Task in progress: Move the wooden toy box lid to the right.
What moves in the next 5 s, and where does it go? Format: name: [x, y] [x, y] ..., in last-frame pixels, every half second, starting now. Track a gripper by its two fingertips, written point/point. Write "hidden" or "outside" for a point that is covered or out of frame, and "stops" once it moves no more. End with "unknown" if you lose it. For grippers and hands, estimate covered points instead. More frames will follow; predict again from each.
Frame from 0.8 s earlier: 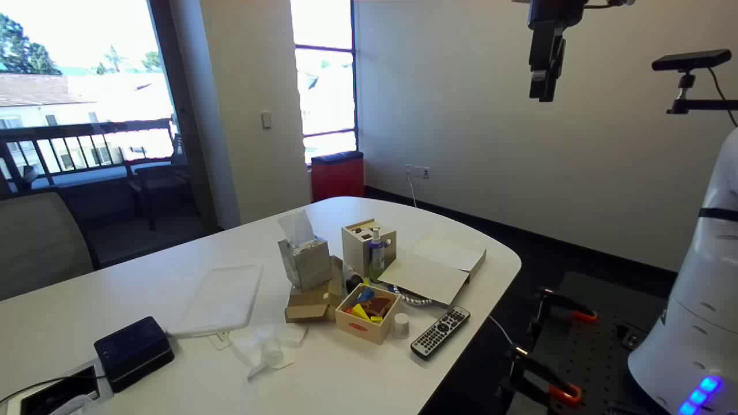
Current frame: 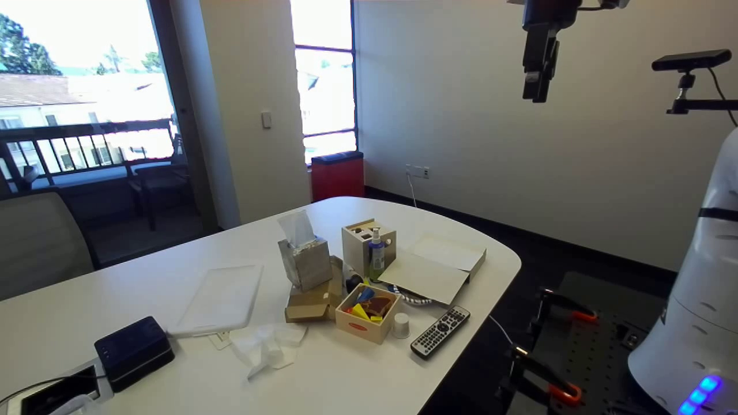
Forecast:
gripper: [536, 103]/[529, 100] [467, 121]/[461, 119] [417, 135]/[408, 135] [398, 160]/[387, 161] [391, 184]/[379, 187] [388, 206]/[375, 211] [384, 217]/[369, 224] [383, 222]/[367, 229] [384, 226]/[368, 234] [384, 226]/[368, 234] [391, 224]/[374, 232]

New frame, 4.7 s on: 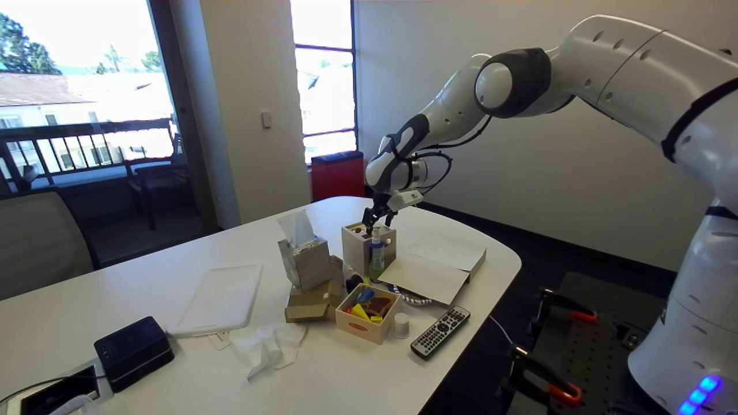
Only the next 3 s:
wooden toy box lid: [369, 231] [372, 230] [376, 229] [380, 228] stops
gripper: [386, 225]/[370, 233] [394, 224]/[377, 231] [396, 223]/[378, 230] [404, 220]/[386, 227] [409, 219]/[391, 226] [406, 214]/[388, 221] [393, 185]/[374, 190]

